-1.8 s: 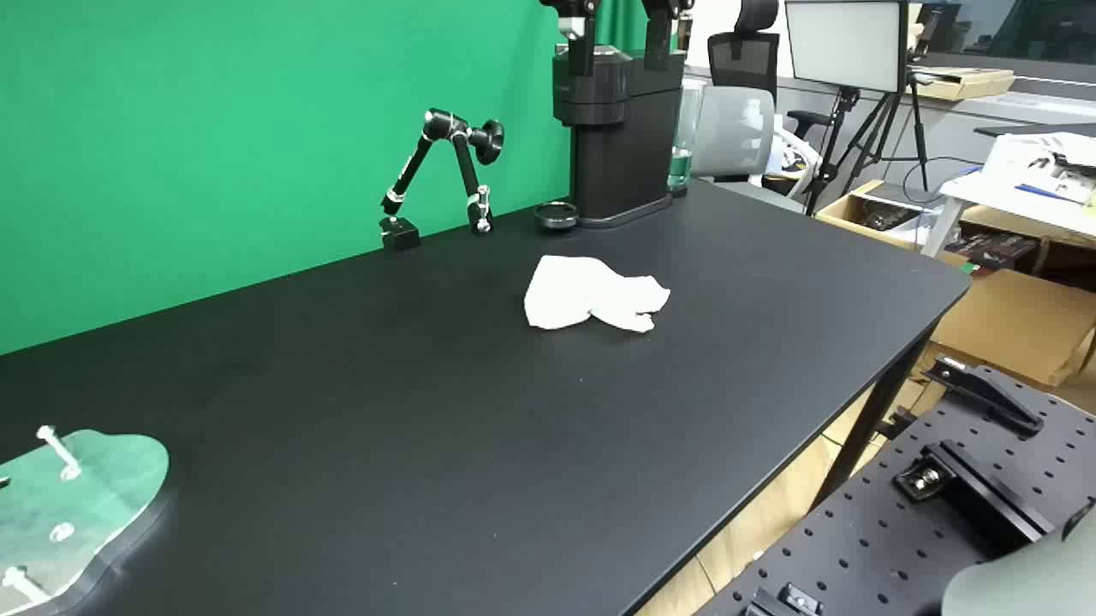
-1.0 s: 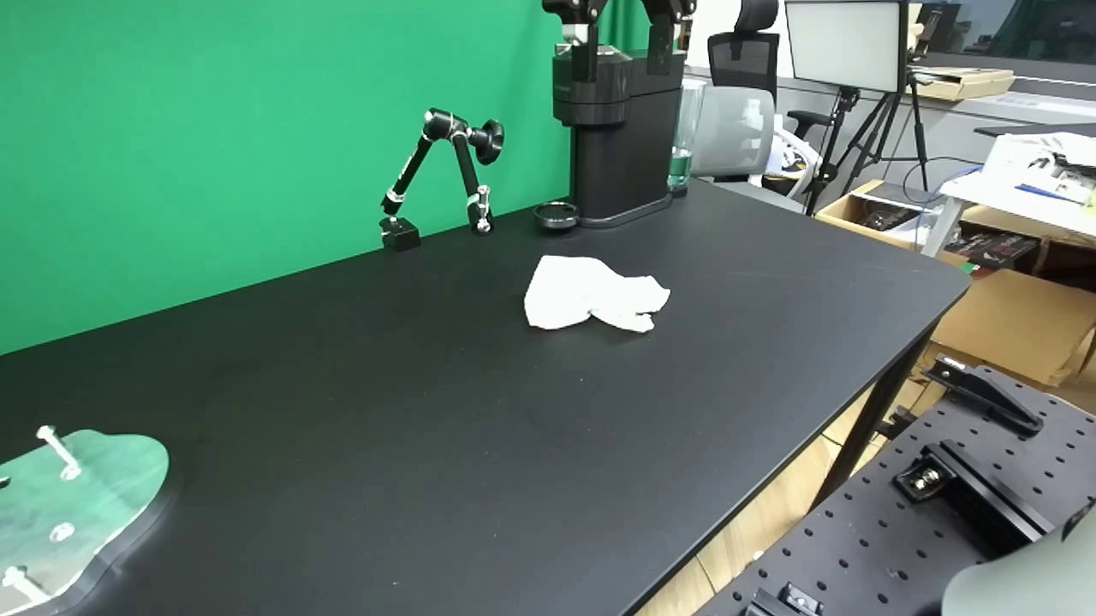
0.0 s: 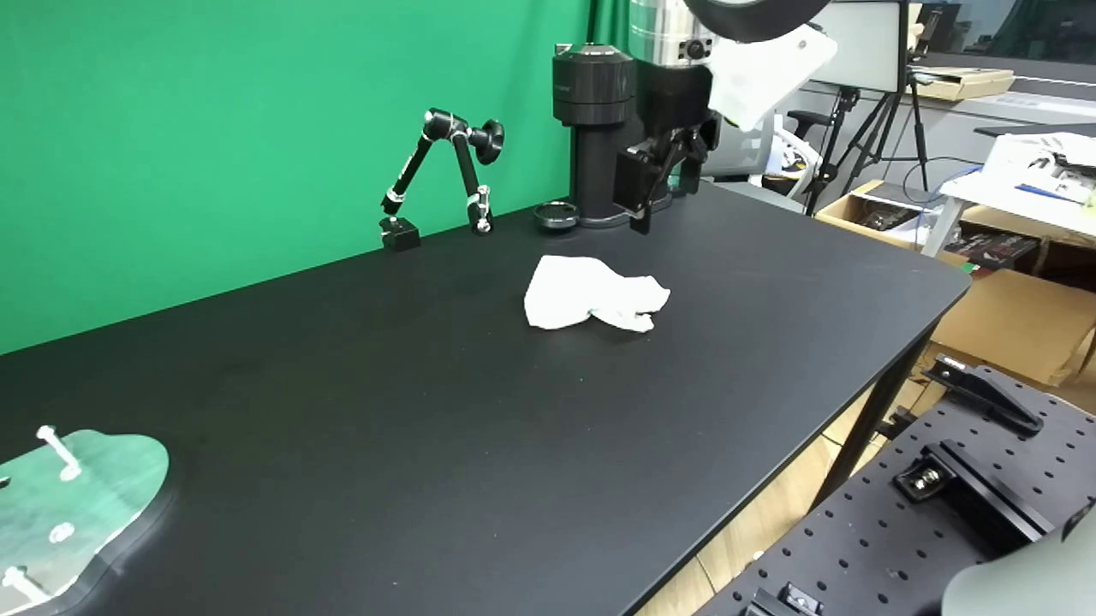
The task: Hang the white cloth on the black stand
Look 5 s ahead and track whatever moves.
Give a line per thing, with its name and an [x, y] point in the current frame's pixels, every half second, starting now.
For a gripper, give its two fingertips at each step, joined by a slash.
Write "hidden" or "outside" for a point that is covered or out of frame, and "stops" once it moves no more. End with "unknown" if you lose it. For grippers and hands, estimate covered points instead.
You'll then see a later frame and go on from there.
white cloth: [592, 293] [592, 293] [592, 293] [592, 293] [592, 293] [592, 293] [602, 286] [610, 247] [570, 175] [511, 166] [483, 177]
black two-finger gripper: [639, 233]/[688, 193] [650, 275]/[694, 238] [657, 309]/[695, 275] [633, 296]/[669, 262] [595, 294]/[640, 267] [578, 290]/[606, 277] [594, 271]/[599, 270] [602, 218]/[607, 216] [558, 139]/[563, 138] [487, 135]/[492, 134] [438, 169]/[443, 167]

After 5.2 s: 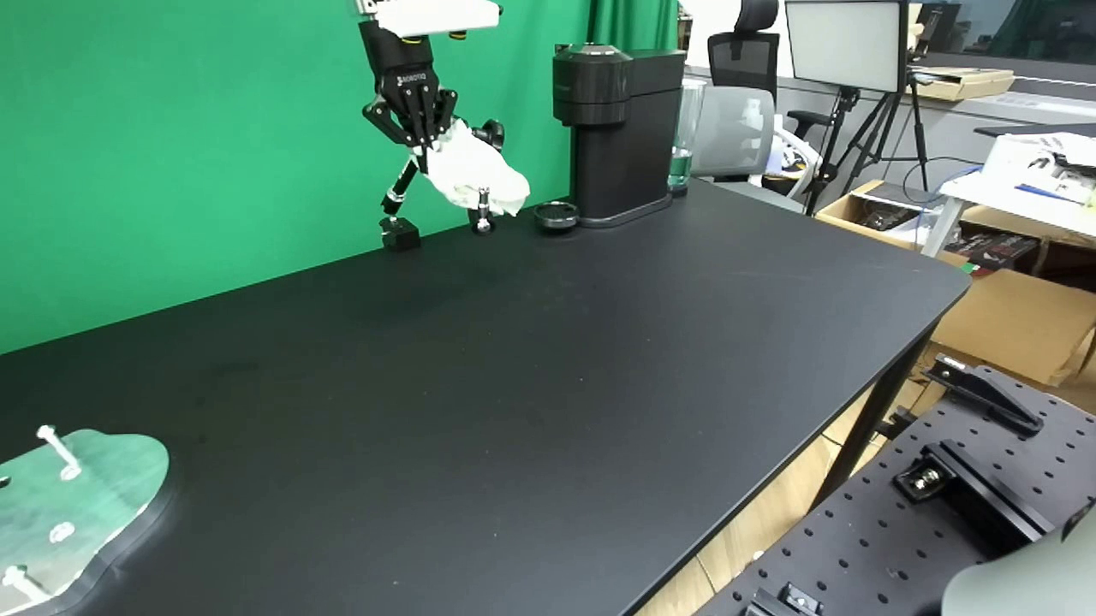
white cloth: [474, 169] [482, 189] [470, 195] [466, 195] [479, 197] [495, 205] [491, 207] [481, 206] [475, 201] stops
black two-finger gripper: [423, 173]/[428, 171] [445, 176]/[451, 174] [455, 202]/[460, 200] [459, 198]/[464, 196] [485, 172]/[491, 170] [506, 168]/[512, 166] [488, 175]/[493, 173] [467, 189]/[473, 187] [453, 194]/[460, 192] [443, 198]/[464, 186] [427, 174]/[470, 151]

